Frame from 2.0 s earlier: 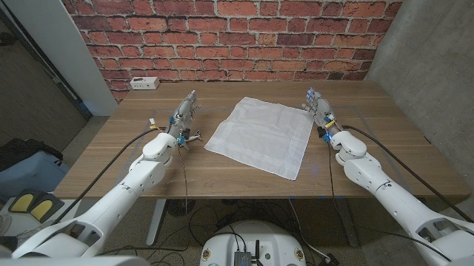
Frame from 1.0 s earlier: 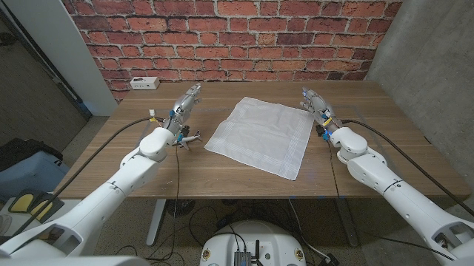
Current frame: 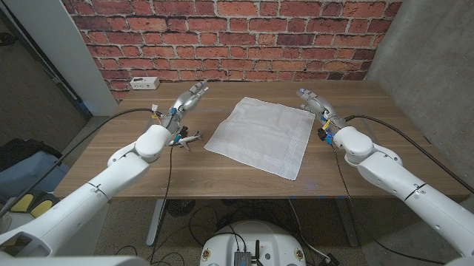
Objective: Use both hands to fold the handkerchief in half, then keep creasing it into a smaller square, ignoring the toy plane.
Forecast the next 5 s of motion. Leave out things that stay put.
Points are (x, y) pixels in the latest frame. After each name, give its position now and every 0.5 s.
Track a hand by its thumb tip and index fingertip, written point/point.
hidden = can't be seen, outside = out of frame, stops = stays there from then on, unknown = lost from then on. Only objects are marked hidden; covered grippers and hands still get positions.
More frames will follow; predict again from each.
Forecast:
left robot hand: (208, 88)/(207, 81) (213, 93)/(210, 86) (215, 100)/(212, 93) (216, 106)/(213, 99) (218, 113)/(216, 104) (217, 119)/(217, 109) (216, 123)/(217, 113) (215, 127)/(215, 117) (213, 131)/(214, 120) (211, 132)/(214, 122) (210, 135)/(213, 125)
right robot hand: (301, 106)/(297, 92) (300, 109)/(295, 97) (295, 107)/(295, 101) (289, 111)/(293, 106) (288, 117)/(293, 112) (287, 123)/(292, 119) (286, 129)/(291, 125) (285, 136)/(290, 131) (284, 142)/(289, 137) (283, 149)/(288, 143) (282, 154)/(286, 145)

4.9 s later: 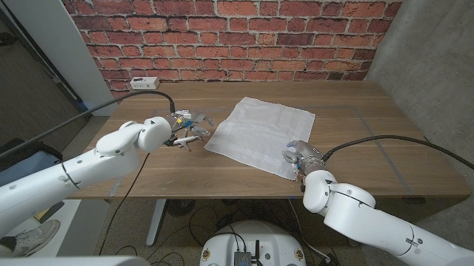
left robot hand: (210, 134)/(213, 125) (208, 138)/(213, 127) (206, 141)/(212, 129) (206, 142)/(211, 131) (208, 142)/(212, 132) (208, 143)/(213, 132) (207, 145)/(215, 133) (207, 145)/(216, 134) (208, 147)/(216, 136) stops
right robot hand: (283, 153)/(287, 145) (280, 157)/(285, 145) (276, 170)/(281, 156) (278, 176)/(279, 164) (283, 175)/(284, 163) (286, 166)/(286, 151) (287, 163)/(287, 146) (287, 163)/(287, 146) (284, 161)/(287, 147) (284, 166)/(288, 152) (286, 171)/(289, 156)

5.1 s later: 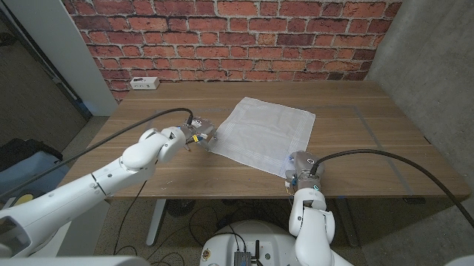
left robot hand: (209, 150)/(217, 140) (210, 150)/(216, 140) (211, 148)/(216, 140) (209, 145)/(213, 140) (209, 143)/(212, 138) (209, 141)/(213, 135) (210, 137)/(214, 131) (211, 133)/(214, 127) (211, 128)/(214, 123) (210, 126)/(212, 121) (210, 123)/(212, 119)
right robot hand: (286, 172)/(290, 157) (288, 176)/(291, 162) (289, 176)/(291, 166) (289, 174)/(290, 167) (291, 171)/(292, 165) (296, 166)/(298, 161) (300, 163)/(302, 157) (303, 160)/(305, 154) (305, 158)/(308, 152) (307, 158)/(310, 152) (308, 155)/(311, 149)

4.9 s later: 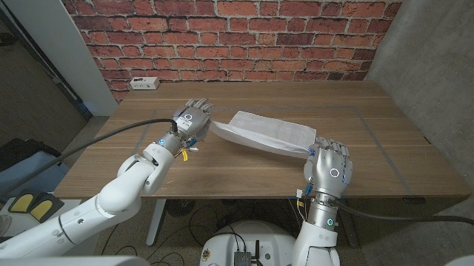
left robot hand: (210, 124)/(212, 120) (210, 121)/(212, 117) (213, 118)/(215, 114) (216, 115)/(218, 111) (219, 112)/(221, 107) (222, 108)/(224, 103) (225, 107)/(227, 102) (226, 107)/(229, 103) (227, 108)/(230, 104) (228, 110)/(231, 106) (228, 113)/(231, 108)
right robot hand: (308, 157)/(311, 150) (309, 152)/(312, 145) (311, 147)/(314, 140) (313, 141)/(315, 135) (314, 137)/(316, 131) (315, 132)/(317, 126) (315, 130)/(316, 124) (314, 128)/(315, 123) (313, 127)/(314, 121) (312, 127)/(312, 120) (311, 127)/(311, 118)

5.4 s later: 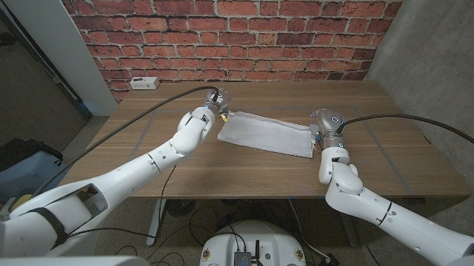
left robot hand: (228, 115)/(231, 109) (231, 116)/(234, 109) (234, 117)/(236, 109) (237, 117)/(238, 109) (239, 120)/(238, 110) (241, 123)/(239, 113) (244, 126)/(239, 116) (245, 128)/(240, 118) (245, 129)/(241, 120) stops
right robot hand: (310, 127)/(310, 116) (307, 130)/(310, 119) (304, 132)/(309, 122) (301, 134)/(308, 125) (299, 140)/(306, 128) (297, 146)/(304, 131) (295, 151)/(302, 135) (296, 155)/(299, 137) (299, 156)/(297, 138) (300, 152)/(297, 140) (300, 148)/(299, 140)

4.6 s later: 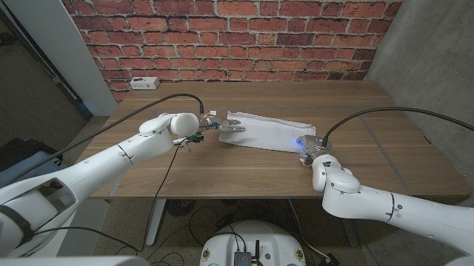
white handkerchief: (267, 133) (267, 132) (265, 133) (263, 133) (260, 132) (258, 130) (256, 129) (254, 128) (251, 128) stops
left robot hand: (246, 129)/(241, 122) (247, 130)/(241, 123) (247, 131)/(243, 124) (248, 132)/(243, 126) (248, 133)/(243, 128) (249, 133)/(242, 129) stops
right robot hand: (301, 151)/(297, 140) (300, 147)/(299, 140) (300, 144)/(299, 138) (298, 138)/(296, 133) (294, 131)/(292, 126) (290, 125)/(287, 120) (284, 118)/(281, 114) (277, 113)/(274, 109) (269, 110)/(265, 106) (261, 109)/(258, 106) (255, 109)/(252, 107)

